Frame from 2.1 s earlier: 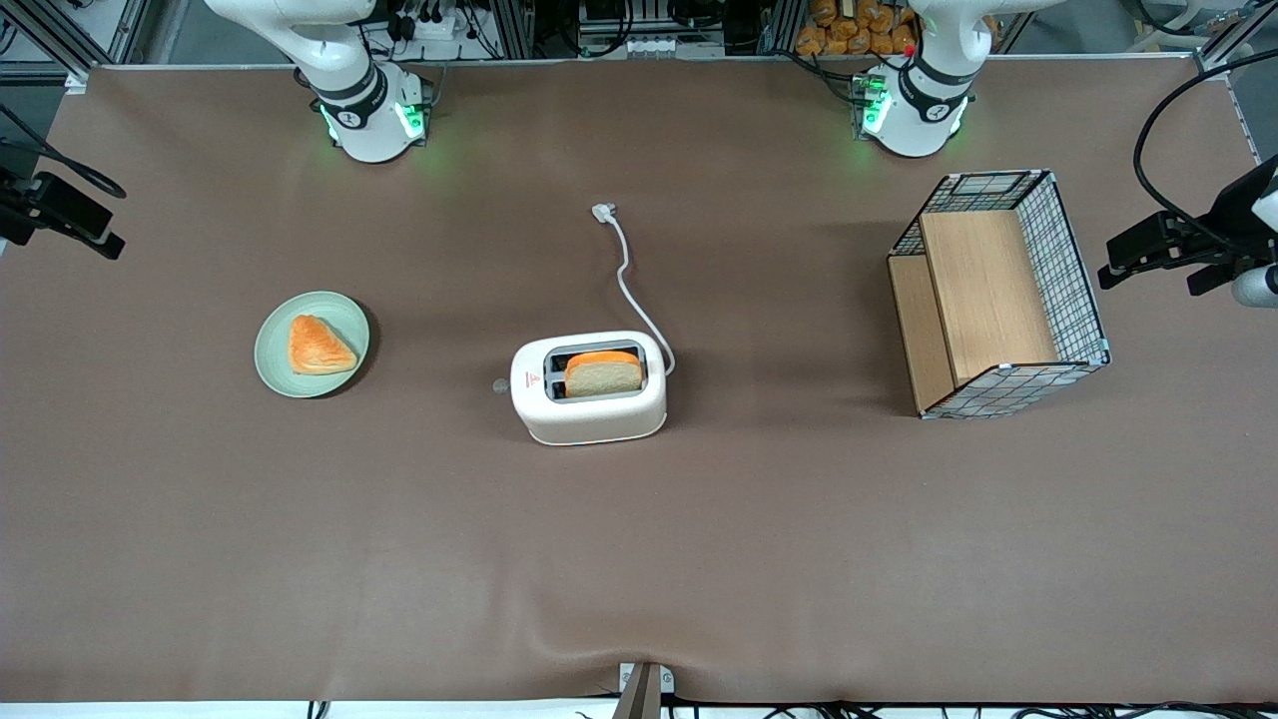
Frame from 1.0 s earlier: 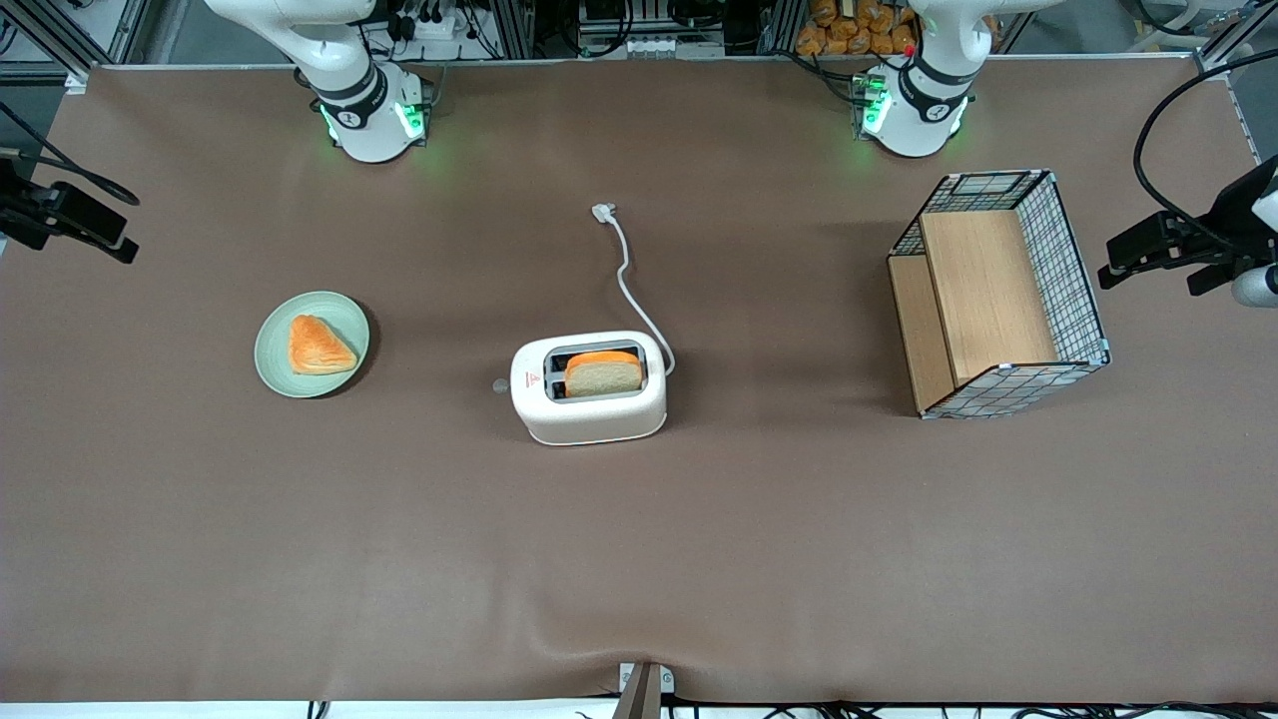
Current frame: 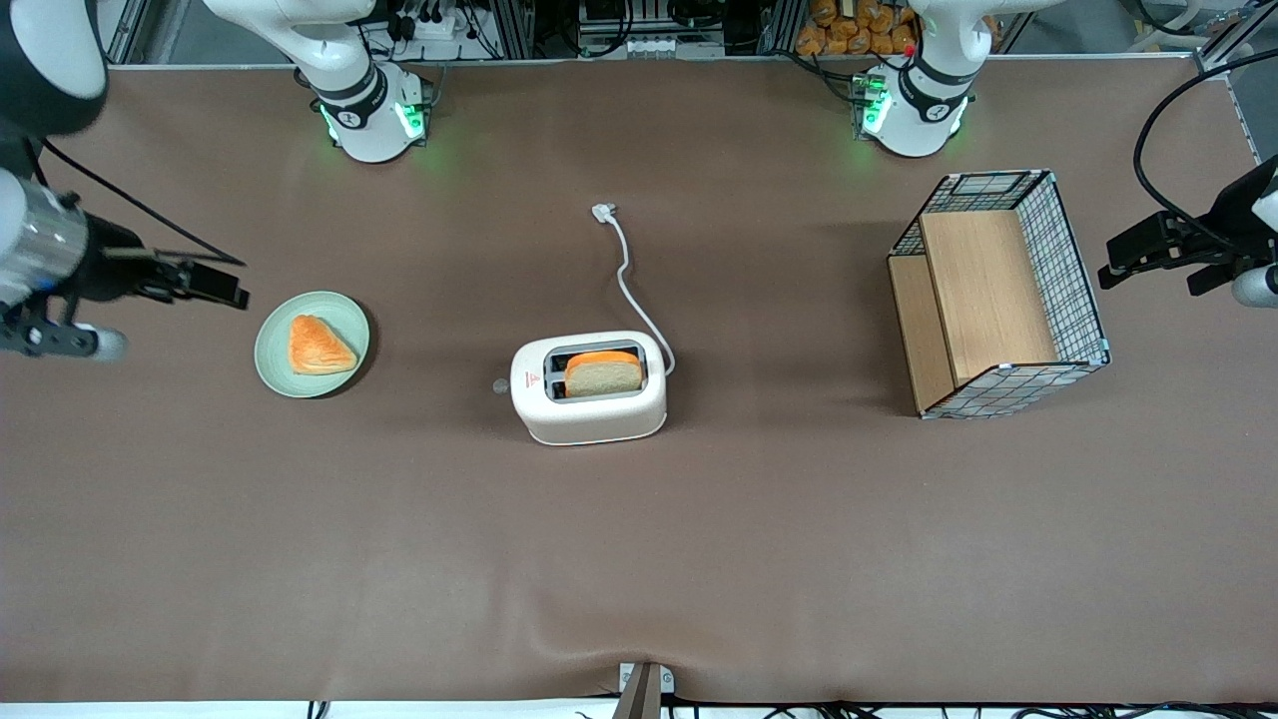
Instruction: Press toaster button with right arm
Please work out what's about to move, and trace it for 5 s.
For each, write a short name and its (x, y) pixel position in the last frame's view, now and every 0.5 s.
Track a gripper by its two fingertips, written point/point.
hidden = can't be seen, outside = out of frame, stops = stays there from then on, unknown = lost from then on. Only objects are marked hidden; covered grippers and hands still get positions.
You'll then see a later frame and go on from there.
gripper: (180, 297)/(246, 302) (297, 340)/(324, 340) (394, 362)/(394, 362) (463, 381)/(463, 381) (497, 385)/(497, 385) (501, 389)/(502, 389) (502, 394)/(502, 394) (502, 400)/(502, 400) stops

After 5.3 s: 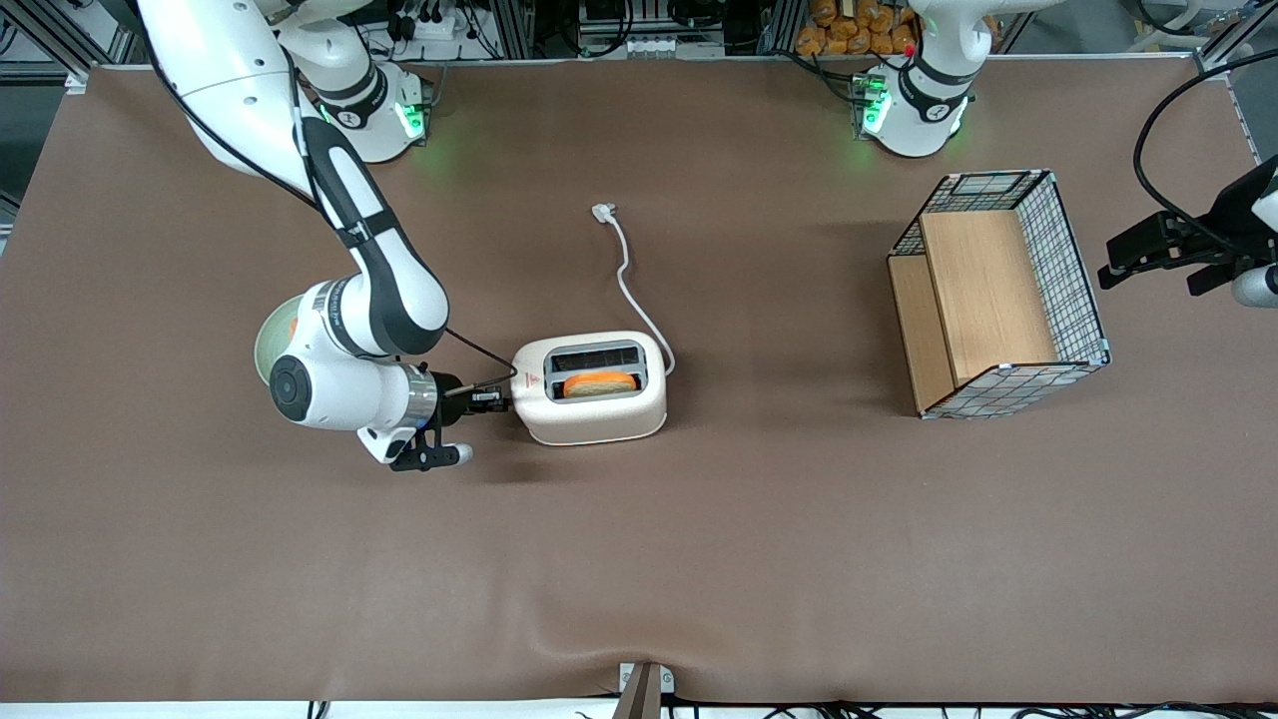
gripper: (505, 405)/(505, 405) (504, 405)/(505, 405) (466, 408)/(482, 406) (391, 418)/(436, 408) (266, 409)/(323, 395) (148, 380)/(218, 371) (36, 279)/(113, 286) (28, 217)/(98, 233) (22, 228)/(97, 246) (14, 237)/(89, 256) (15, 238)/(90, 257)

